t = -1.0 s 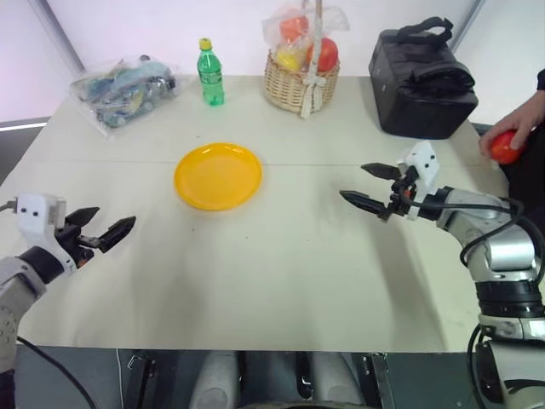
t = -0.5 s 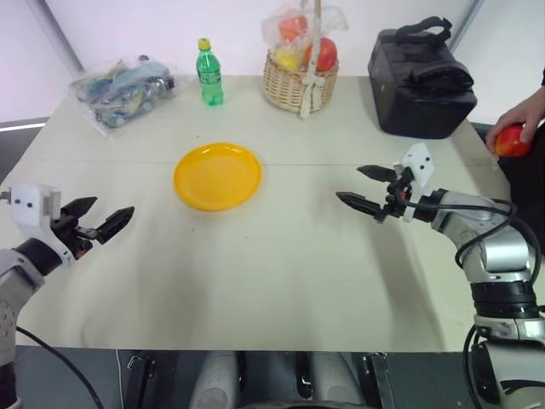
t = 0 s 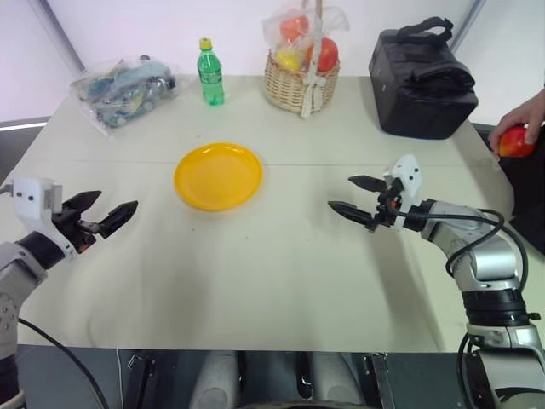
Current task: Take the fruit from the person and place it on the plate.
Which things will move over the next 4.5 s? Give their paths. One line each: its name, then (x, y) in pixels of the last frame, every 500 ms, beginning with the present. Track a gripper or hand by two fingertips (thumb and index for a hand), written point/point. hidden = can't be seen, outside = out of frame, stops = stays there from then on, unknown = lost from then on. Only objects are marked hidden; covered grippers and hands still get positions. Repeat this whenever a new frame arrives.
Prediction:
red pomegranate: (516, 141) (474, 125) (293, 80) (178, 104) (177, 110) (166, 110) (161, 108) (188, 142) (215, 169) (214, 181)
left gripper: (102, 191)/(138, 201) (105, 189)/(141, 199) (107, 186)/(142, 197) (108, 181)/(143, 191) (113, 151)/(149, 164) (135, 103)/(170, 119) (146, 100)/(180, 114) (178, 134)/(207, 150) (203, 147)/(229, 163) (197, 140)/(224, 155)
right gripper: (347, 178)/(328, 202) (347, 178)/(327, 202) (346, 179)/(326, 203) (345, 168)/(325, 193) (338, 130)/(321, 159) (332, 141)/(313, 169) (335, 142)/(315, 169) (332, 151)/(312, 178) (329, 160)/(308, 187) (330, 163)/(308, 189)
human hand: (530, 142)/(496, 153) (487, 115)/(459, 135) (292, 52)/(298, 85) (167, 82)/(180, 104) (166, 87)/(179, 106) (153, 84)/(169, 105) (146, 75)/(166, 102) (334, 118)/(327, 131) (525, 171)/(507, 165) (527, 171)/(509, 164)

